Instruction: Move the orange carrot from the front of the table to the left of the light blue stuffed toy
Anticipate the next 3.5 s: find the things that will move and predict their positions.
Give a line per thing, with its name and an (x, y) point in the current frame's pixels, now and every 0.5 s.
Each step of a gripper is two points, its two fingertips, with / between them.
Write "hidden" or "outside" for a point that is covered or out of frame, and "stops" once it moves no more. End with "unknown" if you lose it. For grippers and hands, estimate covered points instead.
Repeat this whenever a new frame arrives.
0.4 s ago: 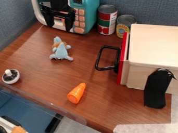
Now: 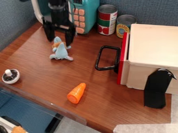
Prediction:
orange toy carrot: (76, 94) (76, 94) (76, 94) (72, 91) (59, 74) (37, 41) (34, 39) (34, 42)
black robot gripper: (51, 41)/(68, 46) (57, 61)/(74, 69) (63, 81)/(79, 92) (63, 88)/(77, 98) (53, 73)/(65, 80) (31, 42)/(44, 44) (29, 40)/(41, 42) (28, 42)/(41, 45)

